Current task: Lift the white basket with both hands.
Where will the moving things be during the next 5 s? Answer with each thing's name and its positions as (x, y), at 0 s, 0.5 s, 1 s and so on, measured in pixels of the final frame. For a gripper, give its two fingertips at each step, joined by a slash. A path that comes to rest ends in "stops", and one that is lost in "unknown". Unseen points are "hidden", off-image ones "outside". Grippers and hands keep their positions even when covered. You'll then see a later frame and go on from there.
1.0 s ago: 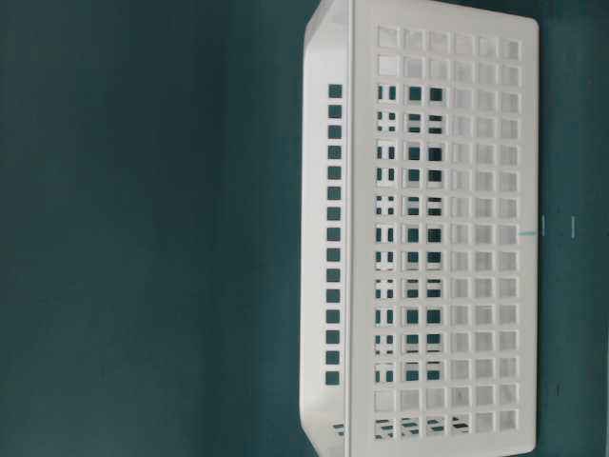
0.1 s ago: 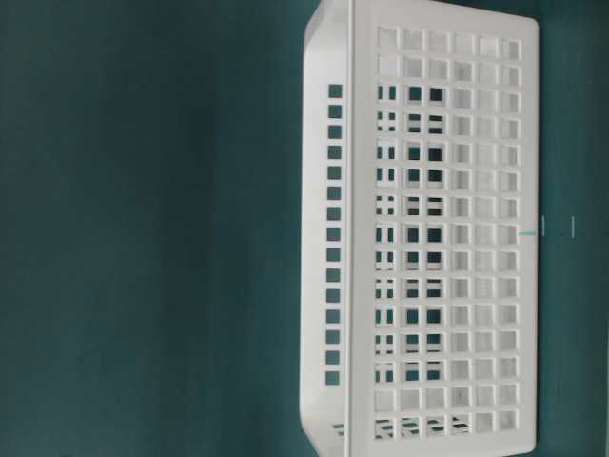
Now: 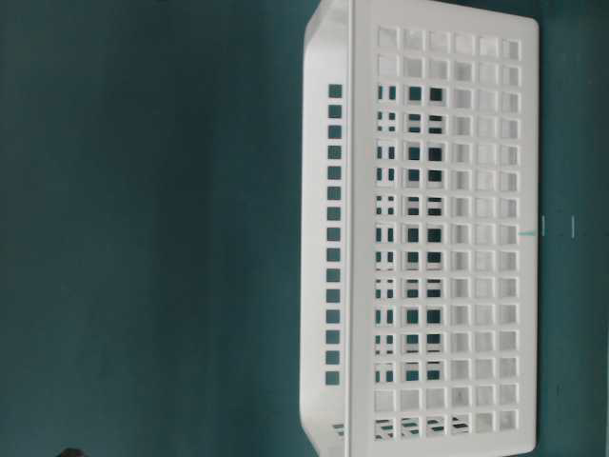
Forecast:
white plastic basket: (420, 229) (420, 229) (420, 229) (420, 229) (420, 229) (420, 229) (420, 229) (420, 228) (417, 228) (404, 229) (388, 229)
left gripper: (80, 451)/(84, 455) (169, 450)/(175, 455) (143, 455)/(143, 455) (181, 436)/(181, 444) (277, 411)/(277, 419) (374, 387)/(374, 395) (388, 384)/(394, 392) (381, 419)/(404, 435) (380, 420)/(403, 434) (366, 422)/(389, 436) (345, 425)/(370, 437)
right gripper: outside (176, 0)/(173, 0) (219, 0)/(217, 0) (254, 26)/(254, 19) (321, 57)/(321, 49) (388, 87)/(388, 79) (404, 68)/(409, 60) (392, 46)/(422, 33) (389, 47)/(418, 34) (373, 49)/(402, 38) (353, 45)/(383, 33)

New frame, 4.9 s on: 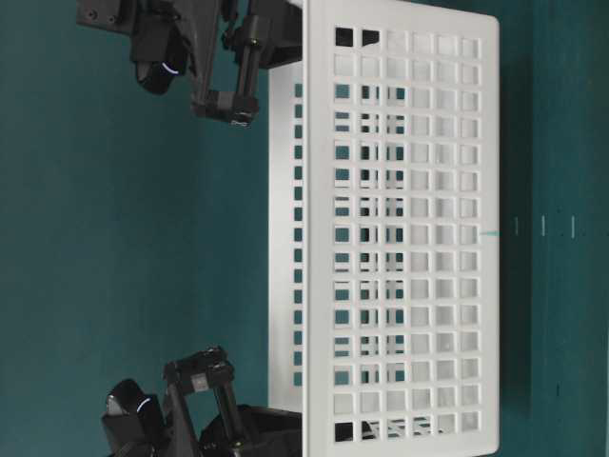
white plastic basket: (384, 229) (403, 229) (439, 228) (461, 228) (470, 228) stops
left gripper: (343, 422)/(366, 433) (355, 436)/(386, 451) (396, 451)/(429, 455) (443, 455)/(476, 455) (473, 455)/(506, 455) (482, 455)/(515, 455) (480, 455)/(502, 455) (476, 446)/(486, 453) (462, 443)/(468, 455) outside outside
right gripper: (350, 48)/(380, 36) (362, 33)/(396, 18) (401, 10)/(437, 5) (445, 0)/(482, 0) (474, 0)/(511, 0) (482, 0)/(520, 0) (499, 0)/(526, 0) (518, 16)/(529, 12) (477, 12)/(482, 8) (289, 6)/(290, 4) (108, 32)/(113, 24)

